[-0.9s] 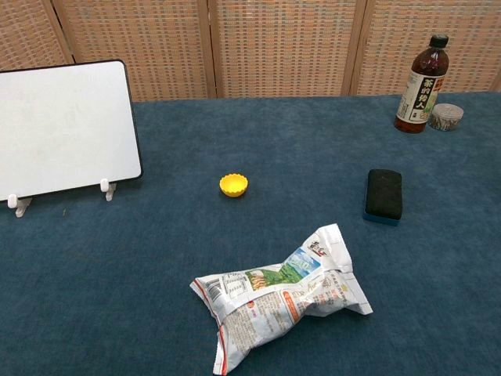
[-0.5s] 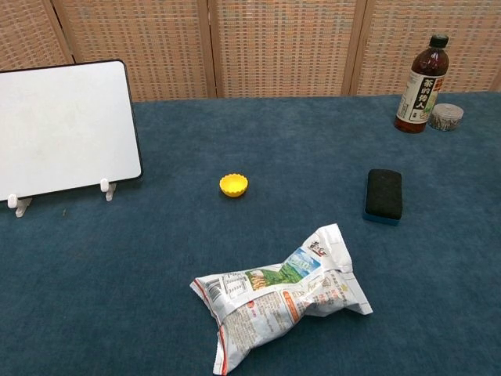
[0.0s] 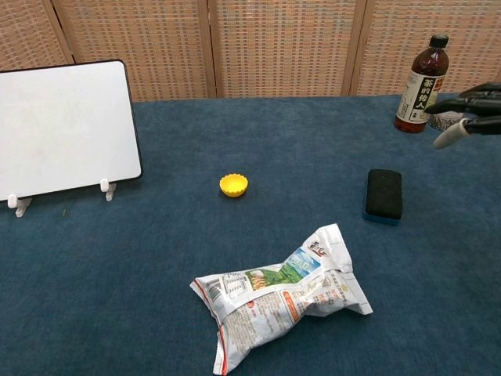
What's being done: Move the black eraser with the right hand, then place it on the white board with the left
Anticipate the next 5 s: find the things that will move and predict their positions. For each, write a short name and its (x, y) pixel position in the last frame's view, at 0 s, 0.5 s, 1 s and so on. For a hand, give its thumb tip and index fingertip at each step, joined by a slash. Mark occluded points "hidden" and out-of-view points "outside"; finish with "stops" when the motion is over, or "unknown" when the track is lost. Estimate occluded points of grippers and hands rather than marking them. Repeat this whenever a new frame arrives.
black eraser with blue base: (384, 197) (384, 197) (383, 195) (379, 188) (342, 168) (237, 178) (167, 190) (198, 230) stops
right robot hand: (499, 182)/(435, 146) (440, 201)/(366, 171) (401, 206)/(338, 185) (384, 196)/(344, 187) (343, 174)/(311, 167) (239, 184)/(206, 178) (165, 197)/(137, 193) (192, 235)/(103, 189) (265, 110)/(184, 40) (460, 48)/(499, 0) outside

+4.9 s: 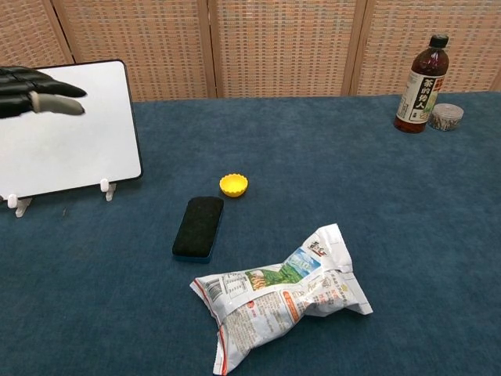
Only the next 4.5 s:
black eraser with blue base: (198, 230) (198, 230) (198, 230) (200, 226) (151, 173) (73, 104) (37, 100) (34, 106) stops
left robot hand: (2, 199)/(83, 110) (81, 213)/(164, 187) (139, 230)/(215, 220) (177, 236)/(231, 235) (137, 187)/(175, 183) (64, 121)/(100, 112) (31, 119)/(68, 106) (20, 128)/(97, 92) (13, 122)/(67, 40) outside

